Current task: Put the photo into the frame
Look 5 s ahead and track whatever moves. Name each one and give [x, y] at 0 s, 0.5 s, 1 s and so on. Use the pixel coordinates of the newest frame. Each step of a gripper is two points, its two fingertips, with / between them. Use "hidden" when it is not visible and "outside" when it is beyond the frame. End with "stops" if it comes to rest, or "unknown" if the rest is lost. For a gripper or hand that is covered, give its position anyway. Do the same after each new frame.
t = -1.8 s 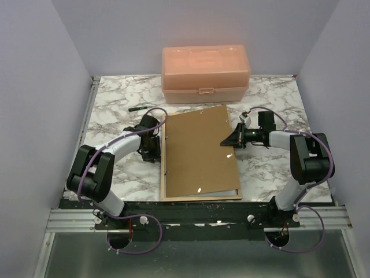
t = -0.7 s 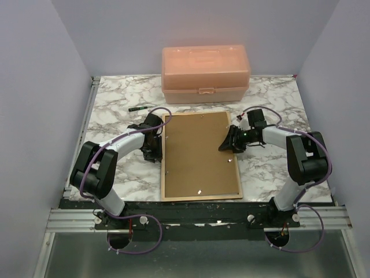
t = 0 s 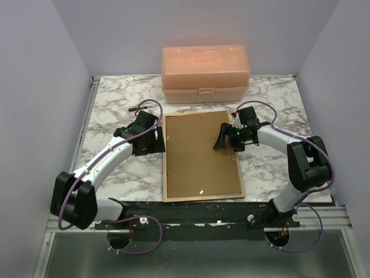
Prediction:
brown backing board: [202, 154] [204, 155] [208, 156] [208, 157] [208, 157] [201, 157] [197, 161] [197, 161] [197, 161] [198, 160] [201, 158]
robot's left gripper: [147, 153]/[163, 150] [143, 150]/[161, 146] [146, 156]/[163, 152] [150, 157]/[167, 154] [159, 170]/[173, 166] [160, 175]/[173, 171] [155, 183]/[169, 177] [152, 183]/[166, 177] [154, 180]/[167, 175] [158, 175]/[165, 173] [164, 172]/[167, 172]
robot's right gripper: [216, 148]/[229, 151] [219, 148]/[235, 151] [223, 151]/[240, 154] [228, 148]/[246, 152] [227, 156]/[245, 160] [218, 160]/[236, 162] [218, 163]/[235, 165] [223, 143]/[239, 148] [228, 140]/[238, 142] [230, 136]/[237, 138] [230, 132]/[235, 133]

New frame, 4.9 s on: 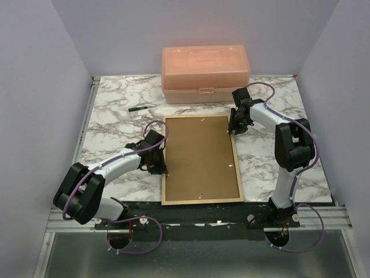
robot's left gripper: [163, 173]/[166, 172] [164, 172]/[167, 171] [164, 172]/[167, 171] [165, 172]/[168, 171] [165, 172]/[168, 171] [165, 172]/[168, 171] [164, 171]/[168, 171] [159, 168]/[175, 166] [158, 179]/[173, 176] [158, 179]/[171, 176] [163, 177]/[172, 176]
robot's right gripper: [230, 132]/[235, 133] [226, 129]/[237, 131] [228, 129]/[237, 131] [231, 130]/[235, 131] [226, 120]/[233, 121] [221, 120]/[235, 123] [207, 124]/[215, 124] [204, 131]/[210, 131] [214, 140]/[230, 142] [230, 158]/[246, 164] [226, 157]/[241, 163]

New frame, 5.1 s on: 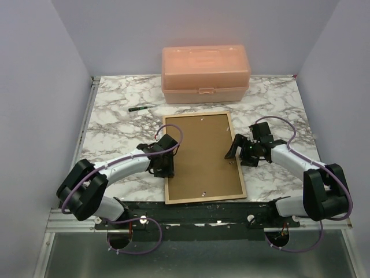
brown backing board: [202, 156] [202, 156] [202, 156] [196, 156] [189, 155] stops
wooden picture frame: [202, 156] [202, 156] [202, 156] [196, 156] [189, 155] stops
robot's left gripper: [165, 176]/[172, 176] [166, 176]/[170, 175] [159, 175]/[173, 175] [155, 170]/[171, 169] [153, 174]/[170, 172] [155, 174]/[171, 173] [153, 177]/[169, 175] [153, 176]/[169, 175] [151, 177]/[167, 175] [139, 175]/[154, 170] [145, 176]/[159, 172]
robot's right gripper: [226, 157]/[240, 164] [226, 157]/[240, 164] [226, 158]/[240, 164] [216, 162]/[231, 167] [215, 167]/[232, 169] [218, 167]/[231, 168] [220, 161]/[225, 162] [216, 158]/[225, 159] [219, 159]/[224, 159] [221, 159]/[224, 159] [219, 160]/[232, 161]

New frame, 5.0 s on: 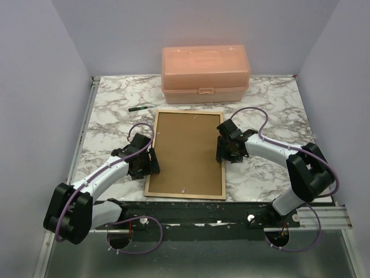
brown backing board: [187, 153] [187, 153] [189, 155] [196, 160] [202, 168] stops
wooden picture frame: [187, 153] [187, 153] [189, 155] [196, 160] [202, 168] stops
robot's left gripper: [144, 176]/[158, 171] [148, 175]/[160, 172] [150, 176]/[161, 173] [159, 185]/[167, 183] [165, 195]/[175, 194] [162, 184]/[176, 181] [160, 163]/[174, 159] [164, 154]/[176, 151] [166, 149]/[170, 148] [166, 149]/[169, 148] [159, 148]/[168, 147]
robot's right gripper: [219, 160]/[232, 161] [220, 160]/[224, 160] [224, 160]/[224, 160] [233, 166]/[234, 166] [233, 173]/[244, 174] [230, 164]/[248, 168] [228, 156]/[244, 161] [228, 158]/[240, 161] [228, 158]/[240, 161] [228, 158]/[241, 161] [226, 151]/[242, 155]

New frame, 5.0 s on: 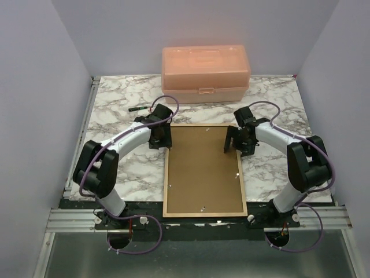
robot's left gripper: [159, 148]/[168, 147] [154, 167]/[163, 166] [155, 169]/[164, 168] [155, 169]/[164, 169] [155, 169]/[164, 169] [155, 169]/[165, 169] [156, 171]/[165, 170] [159, 178]/[169, 177] [159, 184]/[168, 183] [159, 194]/[168, 192] [169, 174]/[179, 172]
robot's right gripper: [226, 151]/[242, 155] [228, 142]/[239, 146] [236, 143]/[238, 143] [231, 140]/[240, 143] [236, 140]/[237, 140] [236, 139]/[240, 140] [232, 137]/[250, 142] [233, 163]/[249, 168] [224, 156]/[240, 159] [204, 146]/[221, 147] [234, 146]/[251, 153]

